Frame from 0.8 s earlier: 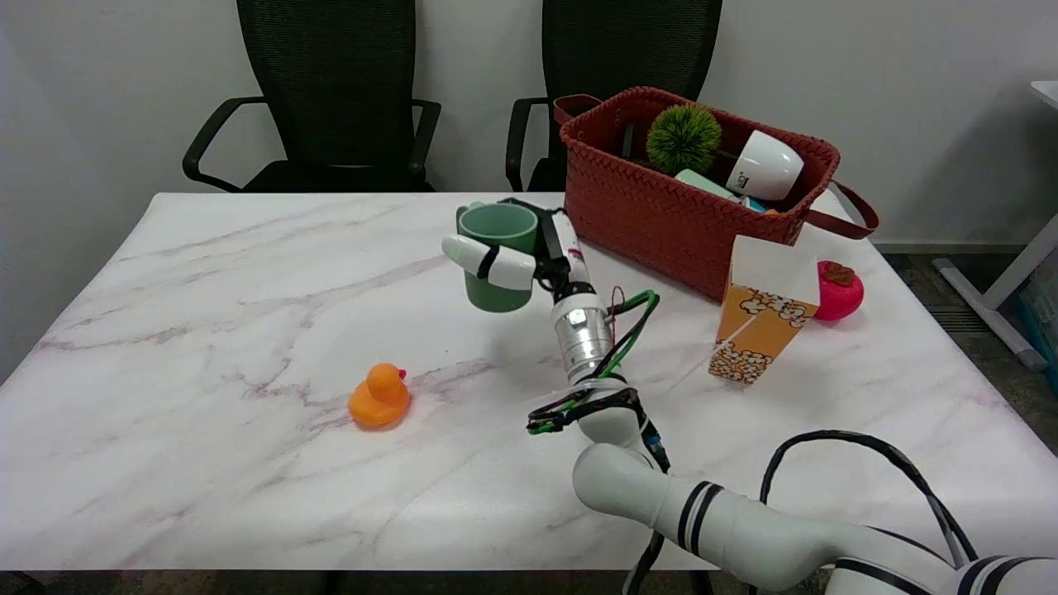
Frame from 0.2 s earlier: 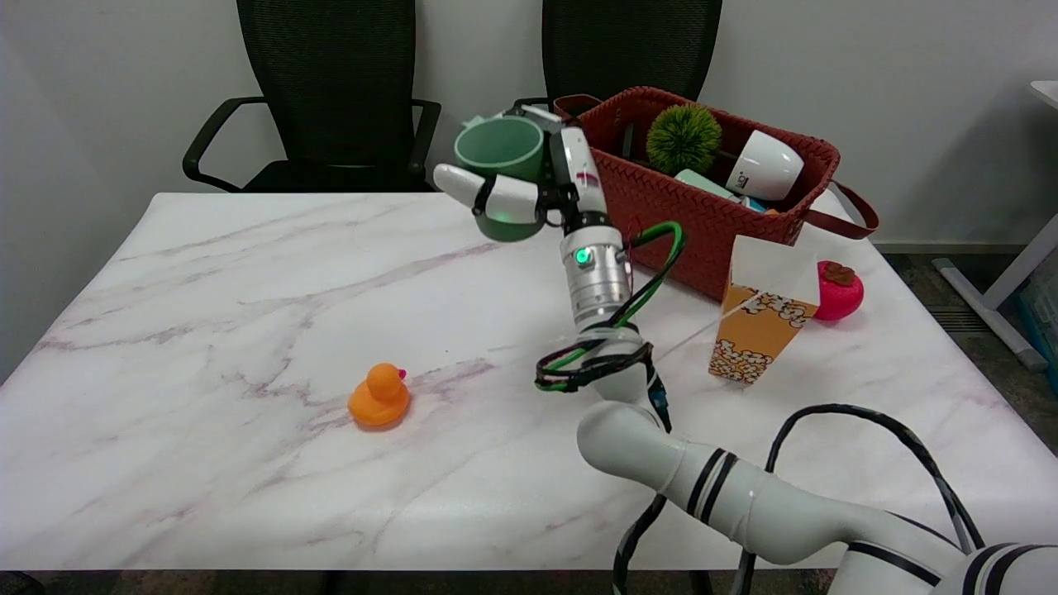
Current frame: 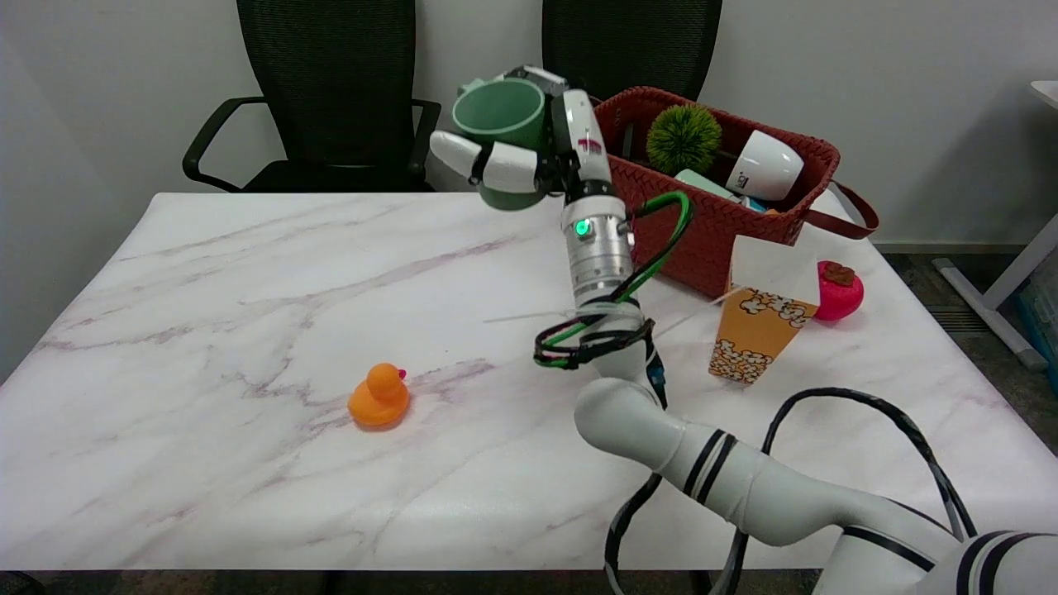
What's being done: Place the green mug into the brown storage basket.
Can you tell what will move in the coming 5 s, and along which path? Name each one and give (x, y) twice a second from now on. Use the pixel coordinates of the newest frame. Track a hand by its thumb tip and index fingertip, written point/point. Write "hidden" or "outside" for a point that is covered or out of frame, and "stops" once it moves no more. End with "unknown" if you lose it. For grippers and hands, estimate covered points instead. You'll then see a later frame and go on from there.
green mug: (503, 144) (512, 66) (569, 25) (631, 43) (693, 61) (746, 88) (749, 142) (746, 167) (731, 186) (726, 193) (726, 193)
white five-fingered robot hand: (435, 142)/(465, 89) (436, 66)/(471, 7) (498, 28)/(532, 0) (566, 56)/(600, 17) (635, 85)/(668, 34) (693, 119)/(727, 59) (691, 180)/(729, 111) (717, 190)/(742, 76) (707, 178)/(771, 38) (708, 145)/(793, 9) (711, 87)/(809, 0)

